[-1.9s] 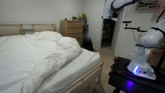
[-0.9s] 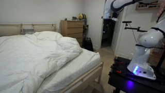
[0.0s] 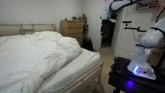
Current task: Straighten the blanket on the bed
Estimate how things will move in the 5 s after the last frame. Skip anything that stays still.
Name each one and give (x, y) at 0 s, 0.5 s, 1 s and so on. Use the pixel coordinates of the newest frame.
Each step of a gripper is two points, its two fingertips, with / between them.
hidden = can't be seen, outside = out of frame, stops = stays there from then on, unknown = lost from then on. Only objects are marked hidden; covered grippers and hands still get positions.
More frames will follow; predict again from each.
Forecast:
gripper: (103, 34)/(101, 35) (99, 38)/(97, 39) (95, 41)/(94, 43) (92, 42)/(91, 45) (90, 42)/(90, 45) (86, 42)/(87, 46) (82, 45)/(83, 49) (80, 46)/(82, 51) (80, 47)/(82, 51) stops

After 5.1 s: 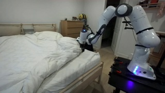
gripper: (80, 48)/(82, 52) (82, 49)/(83, 53) (81, 50)/(82, 54) (81, 50)/(82, 54) (77, 51)/(79, 56) (75, 51)/(77, 56) (73, 53)/(75, 57) (69, 51)/(70, 56) (70, 55)/(71, 58) (71, 57)/(71, 57) (74, 54)/(74, 55)

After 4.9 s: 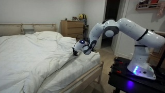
gripper: (73, 55)/(73, 55) (76, 52)/(76, 53) (78, 51)/(78, 52) (79, 51)/(79, 51) (79, 51)/(80, 51) (80, 50)/(80, 51) (81, 50)/(81, 50) (86, 50)/(89, 51) (83, 46)/(86, 50) (82, 44)/(83, 49) (82, 46)/(81, 50)

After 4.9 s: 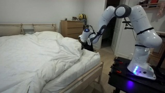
gripper: (82, 45)/(82, 49) (83, 47)/(81, 51) (83, 48)/(79, 50) (81, 47)/(77, 48) (81, 49)/(77, 49) (81, 50)/(77, 50) (80, 50)/(78, 50) (79, 52)/(79, 52) (81, 52)/(81, 52) (83, 52)/(83, 52) (86, 53)/(86, 53)

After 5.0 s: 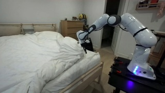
gripper: (86, 53)/(86, 53) (93, 54)/(93, 54) (94, 46)/(94, 46) (88, 44)/(88, 44) (81, 42)/(81, 43) (82, 41)/(79, 42) (82, 44)/(78, 46) (82, 46)/(79, 48) (81, 47)/(78, 49) (80, 47)/(80, 48) (83, 48)/(83, 48)

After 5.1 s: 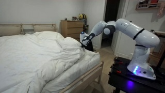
gripper: (83, 48)/(83, 48) (85, 47)/(85, 47) (88, 46)/(88, 46) (90, 45)/(90, 45) (91, 44)/(91, 44) (95, 44)/(96, 44) (101, 39)/(101, 41) (94, 37)/(93, 40) (87, 39)/(85, 42) (84, 40)/(80, 42) (86, 43)/(82, 45)

